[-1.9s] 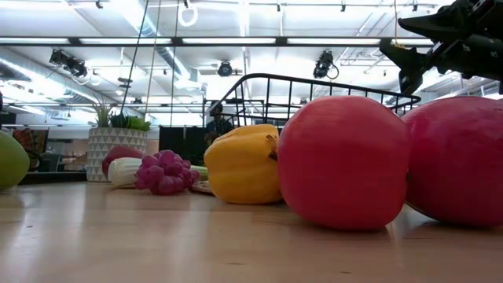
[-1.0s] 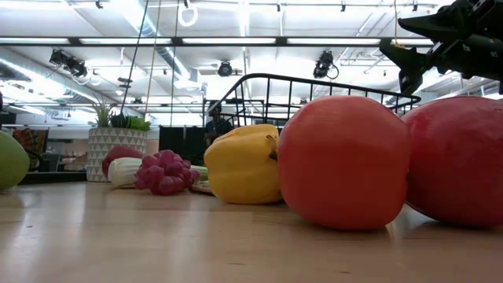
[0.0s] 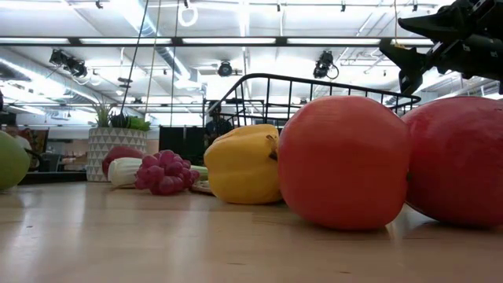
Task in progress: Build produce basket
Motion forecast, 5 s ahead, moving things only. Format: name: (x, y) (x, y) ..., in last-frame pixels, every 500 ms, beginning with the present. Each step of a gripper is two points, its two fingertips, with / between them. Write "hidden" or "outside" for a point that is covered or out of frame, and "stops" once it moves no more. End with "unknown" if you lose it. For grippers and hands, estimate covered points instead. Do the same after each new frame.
dark reddish-brown fruit: hidden hidden (267, 65) (294, 79) (310, 89) hidden hidden hidden hidden hidden hidden
robot's left gripper: outside outside (261, 70)/(270, 43) (287, 96)/(296, 86) (302, 99)/(313, 93) (300, 127)/(316, 121) (297, 131)/(312, 128) (283, 137)/(300, 133) (280, 142)/(295, 132) (300, 88)/(302, 76) (327, 34)/(276, 27)

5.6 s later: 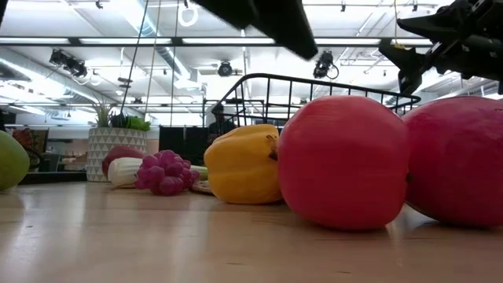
orange-red pomegranate: (344, 163) (344, 163) (340, 162) (329, 161) (321, 55) hidden hidden hidden (374, 0) hidden hidden
robot's left gripper: (310, 52)/(246, 21) (372, 80)/(329, 97) (365, 139)/(324, 193) (350, 172)/(310, 238) (344, 86)/(313, 115) outside outside outside outside outside outside

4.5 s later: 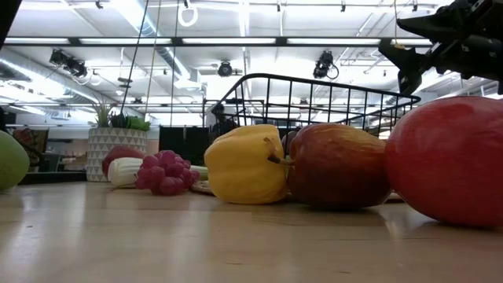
orange-red pomegranate: hidden hidden hidden hidden hidden (314, 74) (328, 84) (340, 105) (347, 116) hidden hidden
robot's left gripper: outside outside outside outside (371, 4)/outside (299, 87)/(334, 82) (313, 98)/(347, 91) (327, 114)/(359, 111) (335, 127)/(366, 124) (337, 130)/(373, 124) (323, 104)/(351, 109)

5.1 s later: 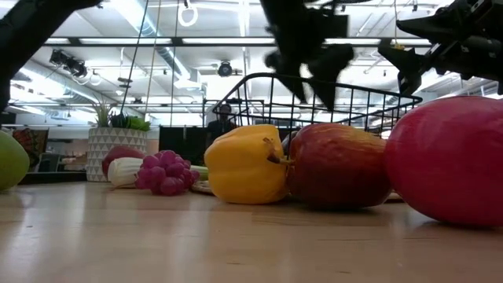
robot's left gripper: (304, 99)/(330, 108) (253, 49)/(274, 66) (243, 60)/(265, 76) (233, 60)/(246, 79) (218, 33)/(222, 52) (209, 58)/(211, 60) (177, 71)/(170, 72) (132, 70)/(129, 70) (132, 71)/(122, 72) (80, 109)/(23, 90) (27, 102)/outside

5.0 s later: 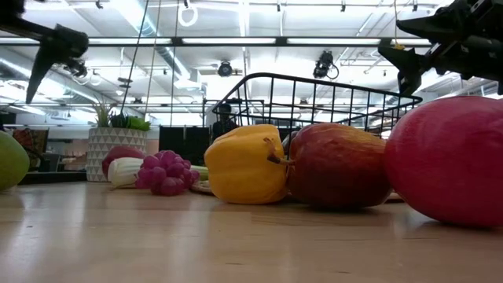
robot's left gripper: (27, 102)/outside (10, 120)/outside (6, 150)/outside (0, 158)/outside (17, 134)/outside (50, 119)/outside (22, 139)/outside (22, 150)/outside (11, 118)/outside outside outside

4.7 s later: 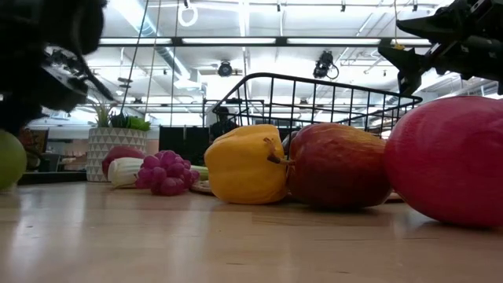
green pear: (2, 160) (8, 160) (39, 134) (122, 58) hidden hidden hidden hidden hidden hidden hidden
robot's left gripper: outside (5, 174)/outside (23, 160)/outside (139, 82)/(122, 62) (195, 14)/outside outside outside outside outside/(193, 9) outside/(193, 7) (207, 1)/outside

